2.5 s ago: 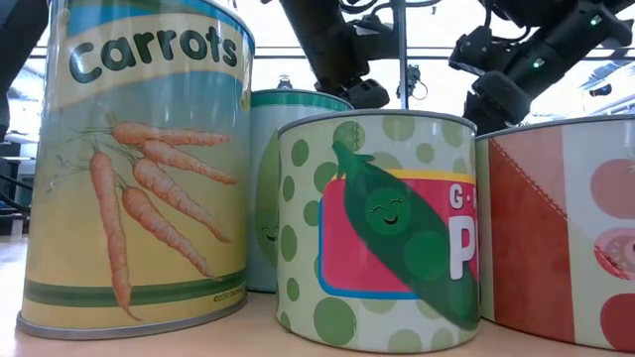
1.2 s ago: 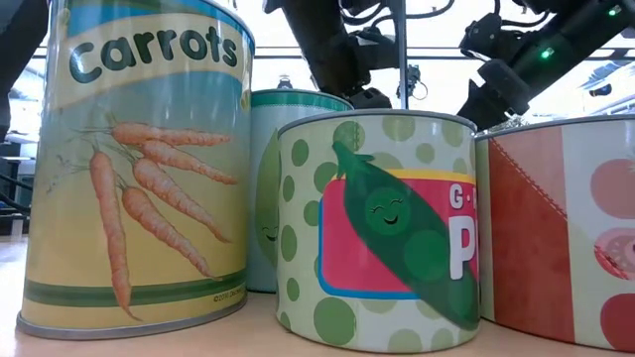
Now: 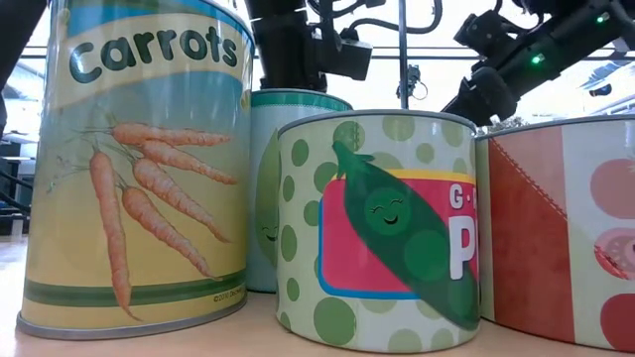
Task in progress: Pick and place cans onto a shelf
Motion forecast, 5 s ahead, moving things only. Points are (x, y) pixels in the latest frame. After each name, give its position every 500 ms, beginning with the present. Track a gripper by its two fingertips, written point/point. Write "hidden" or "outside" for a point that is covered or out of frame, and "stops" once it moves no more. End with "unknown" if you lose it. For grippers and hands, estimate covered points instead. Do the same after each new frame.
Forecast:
robot's left gripper: (313, 148)/(309, 168) (309, 139)/(301, 157) (296, 128)/(290, 144) (274, 153)/(263, 173) (271, 143)/(261, 162) (272, 144)/(263, 162) (274, 145)/(264, 164) (162, 105)/(130, 67) (68, 93)/outside (159, 62)/outside (87, 11)/outside
robot's right gripper: (424, 133)/(431, 124) (419, 106)/(422, 102) (397, 146)/(400, 121) (388, 152)/(392, 125) (429, 128)/(425, 108) (432, 152)/(433, 130) (421, 149)/(423, 130) (435, 126)/(434, 110) stops

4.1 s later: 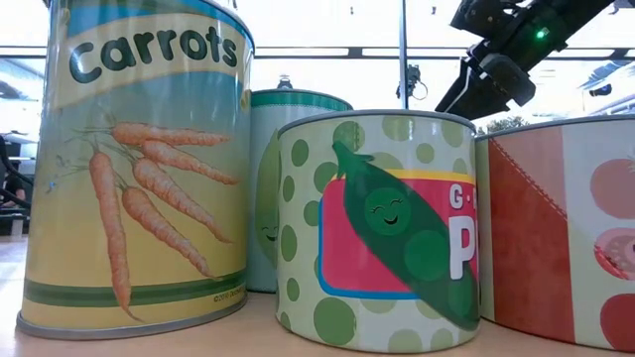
carrots can: (141, 164) (141, 164) (141, 164) (145, 163) (156, 163) (158, 163) (144, 157) (126, 119) (196, 54) (303, 72) (342, 73)
polka-dot green peas can: (378, 230) (378, 230) (378, 230) (380, 230) (384, 231) (384, 231) (387, 231) stops
red tomato can: (587, 233) (587, 233) (587, 233) (589, 233) (594, 233) (594, 233) (597, 233) stops
robot's left gripper: (92, 85)/outside (165, 60)/outside (30, 28)/outside (59, 117)/outside (160, 134)/outside (220, 111)/outside (229, 112)/(156, 25) (169, 58)/outside (232, 31)/outside (301, 71)/(323, 57) (338, 66)/(367, 41)
robot's right gripper: (437, 127)/(437, 111) (437, 127)/(437, 112) (437, 127)/(437, 113) (436, 127)/(436, 113) (436, 127)/(436, 113) (435, 128)/(436, 114) (435, 128)/(436, 114) (436, 128)/(435, 115) (426, 117)/(425, 105) (412, 77)/(409, 79) (425, 73)/(418, 80)

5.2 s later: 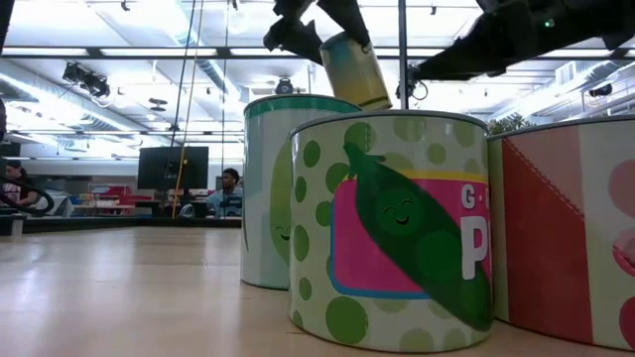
carrots can: (355, 73) (360, 70) (363, 68) (366, 70) (393, 68) (447, 63) (468, 72) (472, 95) (478, 126) (479, 145) hidden
robot's left gripper: (338, 66)/(368, 42) (343, 61)/(372, 37) (345, 59)/(374, 36) (347, 59)/(375, 33) (349, 37)/(372, 13) (330, 71)/(344, 57) (350, 82)/(362, 70) (331, 53)/(342, 37) (314, 87)/(320, 70) (312, 97)/(318, 78) (312, 99)/(318, 80)
robot's right gripper: (416, 70)/(412, 75) (365, 76)/(371, 78) (346, 86)/(353, 86) (351, 90)/(356, 90) (380, 95)/(381, 95) (434, 78)/(429, 87) (452, 86)/(447, 97) (451, 100)/(452, 114) (459, 143)/(462, 154) (456, 157)/(463, 168) (450, 170)/(457, 177)

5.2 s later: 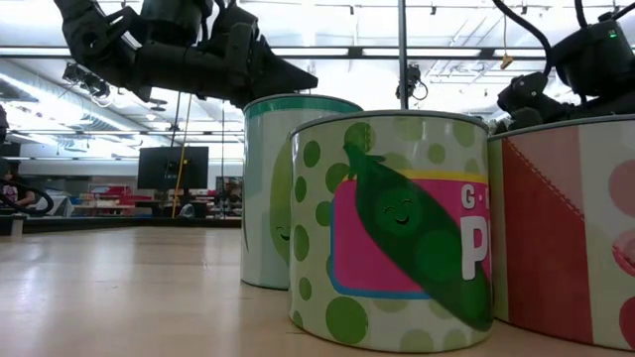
robot's left gripper: (312, 101)/(318, 82) (312, 102)/(318, 84) (311, 103)/(317, 86) (311, 107)/(316, 90) (311, 107)/(316, 90) (311, 107)/(316, 90) (311, 112)/(315, 94) (311, 112)/(315, 94) (311, 113)/(314, 94) (315, 127)/(320, 111) (339, 158)/(355, 152)
robot's right gripper: (449, 170)/(454, 176) (450, 183)/(458, 188) (440, 199)/(449, 199) (446, 202)/(453, 199) (462, 195)/(469, 188) (480, 179)/(492, 166) (490, 160)/(497, 149) (474, 153)/(482, 132) (465, 140)/(472, 123) (469, 113)/(474, 104) (463, 130)/(466, 115)

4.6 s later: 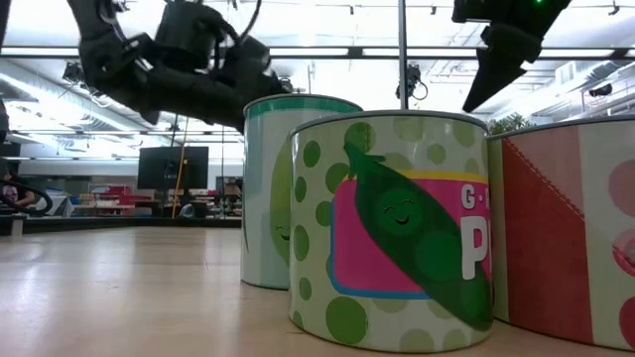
robot's left gripper: (319, 132)/(326, 118) (341, 161)/(359, 157) (354, 170)/(369, 166) (360, 168)/(370, 161) (363, 158)/(373, 149) stops
robot's right gripper: (465, 111)/(470, 103) (459, 135)/(462, 118) (454, 144)/(457, 124) (442, 132)/(447, 117) (434, 132)/(439, 112) (461, 145)/(462, 121) (438, 133)/(442, 115) (443, 140)/(446, 119) (474, 149)/(476, 123) (438, 133)/(442, 113) (429, 137)/(433, 116)

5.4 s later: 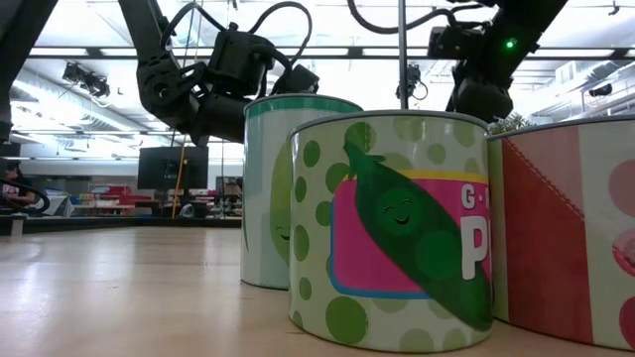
robot's left gripper: (362, 159)/(373, 148) (364, 158)/(374, 147) (366, 155)/(376, 145) (379, 161)/(395, 154) (384, 182)/(402, 180) (371, 182)/(388, 185) (368, 187)/(384, 191) (370, 183)/(387, 187) (371, 181)/(388, 184) (370, 181)/(388, 185) (362, 174)/(387, 175)
robot's right gripper: (443, 144)/(445, 121) (452, 140)/(454, 121) (454, 136)/(455, 118) (452, 135)/(454, 117) (460, 136)/(461, 118) (503, 147)/(508, 127) (502, 165)/(512, 138) (483, 157)/(495, 138) (477, 165)/(487, 145) (471, 165)/(482, 148) (471, 164)/(482, 148)

